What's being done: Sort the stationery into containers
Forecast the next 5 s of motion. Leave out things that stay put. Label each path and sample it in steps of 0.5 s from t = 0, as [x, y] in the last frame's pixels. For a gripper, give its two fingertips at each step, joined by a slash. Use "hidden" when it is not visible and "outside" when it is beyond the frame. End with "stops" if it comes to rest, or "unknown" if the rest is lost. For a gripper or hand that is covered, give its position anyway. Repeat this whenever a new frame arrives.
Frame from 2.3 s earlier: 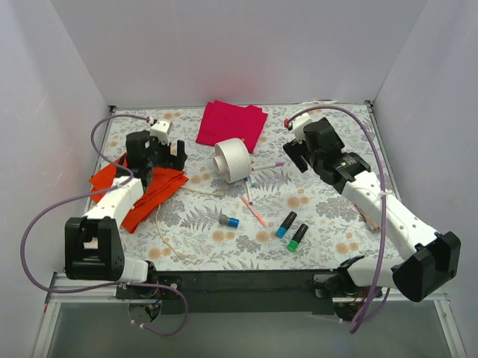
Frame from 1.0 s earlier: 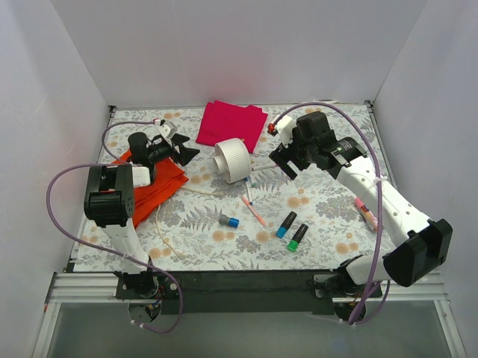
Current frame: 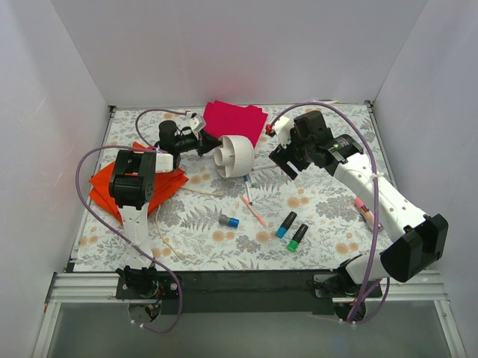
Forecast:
white round divided organizer: [235, 156] [228, 165] [224, 171] stops
robot's left gripper: [222, 142]/[223, 143] [207, 92]/[208, 93] [219, 153]/[220, 155] [216, 155]/[217, 156] [217, 150]/[217, 151] [212, 139]/[221, 154] [219, 94]/[235, 118] [270, 144]/[275, 155] [279, 151]/[282, 160] [277, 162]/[279, 170] [279, 164]/[280, 168]
robot's right gripper: [284, 169]/[298, 151] [284, 173]/[295, 157] [290, 170]/[302, 157] [290, 176]/[302, 163] [290, 177]/[302, 165] [291, 180]/[305, 165] [300, 170]/[319, 159] [324, 160]/[344, 159] [324, 165]/[342, 165] stops

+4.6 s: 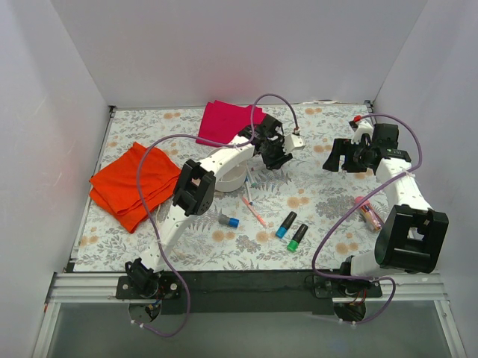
white pen with purple cap: [267, 166] [269, 163] [264, 147] [232, 114] [212, 125] [214, 134] [217, 140] [223, 152] stops
robot's left gripper: [277, 161]/[280, 169] [279, 164]/[280, 167] [287, 150]/[288, 152] [229, 95]/[232, 97] [208, 111]/[211, 112] [214, 121]/[217, 122] [219, 126]/[221, 127] [212, 129]/[225, 134] [166, 112]/[188, 112] [144, 127]/[167, 124] [143, 129]/[165, 127]
robot's right gripper: [324, 166]/[342, 166] [325, 166]/[343, 166] [328, 167]/[345, 167] [330, 163]/[349, 163] [318, 163]/[337, 158] [319, 167]/[338, 162] [317, 167]/[336, 163] [309, 166]/[327, 160] [267, 174]/[280, 168] [250, 175]/[262, 170] [249, 181]/[259, 177]

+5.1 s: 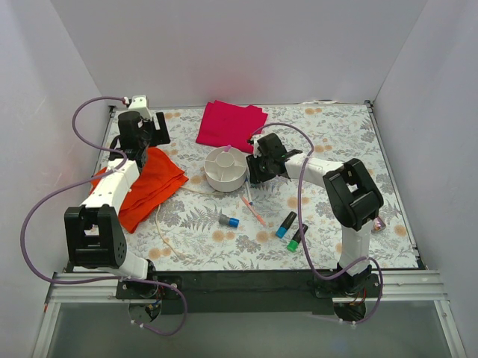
white pen with teal cap: [249, 174] [255, 177] [267, 185] [272, 189] [273, 189] [277, 138] [234, 139] [218, 135] [214, 138] [223, 153] [226, 154]
robot's left gripper: [144, 133]/[166, 130] [144, 134]/[166, 132] [144, 133]/[166, 131] [148, 137]/[169, 135] [148, 138]/[170, 136] [151, 139]/[172, 137] [162, 139]/[182, 140] [165, 140]/[185, 141] [165, 141]/[184, 143] [164, 140]/[184, 141] [160, 133]/[181, 135]
robot's right gripper: [251, 181]/[258, 178] [255, 180]/[256, 179] [274, 197]/[279, 195] [266, 182]/[271, 179] [263, 178]/[264, 178] [277, 129]/[277, 129] [229, 128]/[229, 128] [214, 113]/[214, 113] [211, 126]/[211, 126] [215, 139]/[222, 133] [256, 148]/[262, 144]

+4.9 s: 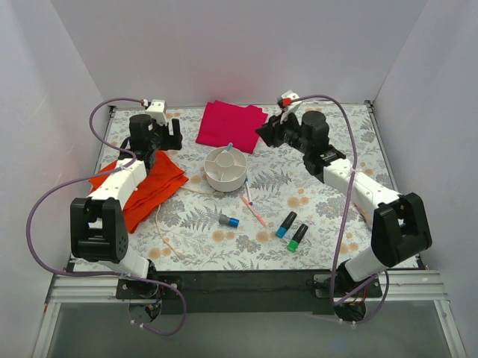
white pen with blue cap: [248, 190] [248, 190] [248, 190] [256, 193] [266, 189] [270, 188] [280, 167] [263, 141] [222, 133] [209, 138] [211, 145]
slim orange pen: [254, 211] [254, 211] [251, 209] [263, 207] [274, 206] [279, 206] stops
robot's left gripper: [161, 135]/[182, 136] [155, 135]/[177, 136] [152, 140]/[174, 141] [152, 140]/[174, 142] [154, 142]/[176, 143] [155, 142]/[177, 144] [156, 143]/[177, 144] [159, 142]/[180, 144] [157, 141]/[178, 143] [156, 145]/[177, 148] [157, 150]/[178, 153]
robot's right gripper: [255, 130]/[262, 126] [256, 192]/[262, 188] [241, 197]/[248, 193] [255, 194]/[259, 193] [267, 196]/[277, 191] [262, 179]/[268, 176] [269, 175]/[269, 175] [254, 109]/[254, 109] [216, 116]/[216, 116] [204, 125]/[204, 125] [204, 129]/[204, 129]

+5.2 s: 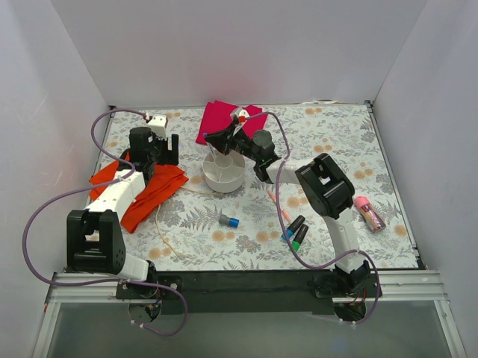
white pen with blue cap: [211, 148] [217, 156] stops
slim orange pen: [279, 206] [279, 206] [279, 206] [279, 204] [281, 199] [284, 197] [263, 168] [240, 136] [232, 131] [230, 140] [232, 149]
robot's left gripper: [157, 150]/[178, 153] [156, 146]/[177, 149] [154, 136]/[176, 140] [153, 137]/[175, 140] [152, 140]/[174, 143] [153, 141]/[175, 144] [155, 140]/[177, 144] [162, 144]/[182, 148] stops
robot's right gripper: [206, 136]/[207, 135] [219, 132]/[226, 125] [264, 171]/[269, 163] [274, 198]/[279, 192] [268, 195]/[273, 189] [272, 189]/[272, 189] [271, 148]/[271, 148] [240, 117]/[240, 117] [230, 118]/[230, 118] [229, 128]/[229, 128] [230, 137]/[236, 131]

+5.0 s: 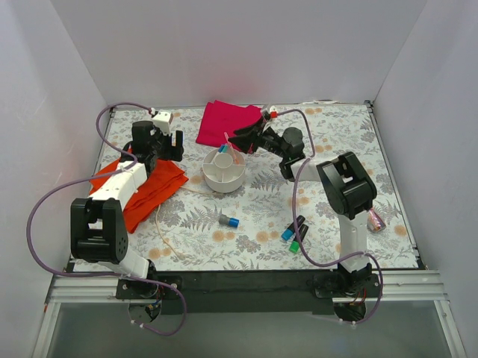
short blue and grey cylinder: [229, 221] [229, 221] [229, 221] hidden hidden [229, 221] [230, 218] [239, 207] hidden hidden [205, 152]
robot's left gripper: [164, 146]/[183, 150] [168, 133]/[187, 146] [227, 165]/[232, 191] [240, 206]/[238, 229] [238, 209]/[235, 228] [239, 215]/[237, 232] [238, 223]/[237, 229] [256, 193]/[256, 200] [234, 153]/[238, 160] [209, 139]/[216, 142] [200, 144]/[207, 145]
robot's right gripper: [229, 137]/[234, 130] [257, 150]/[263, 138] [281, 178]/[291, 165] [301, 190]/[314, 183] [299, 198]/[311, 191] [300, 194]/[312, 188] [302, 192]/[314, 186] [304, 191]/[316, 185] [309, 176]/[322, 171] [315, 167]/[328, 161] [314, 169]/[327, 162]

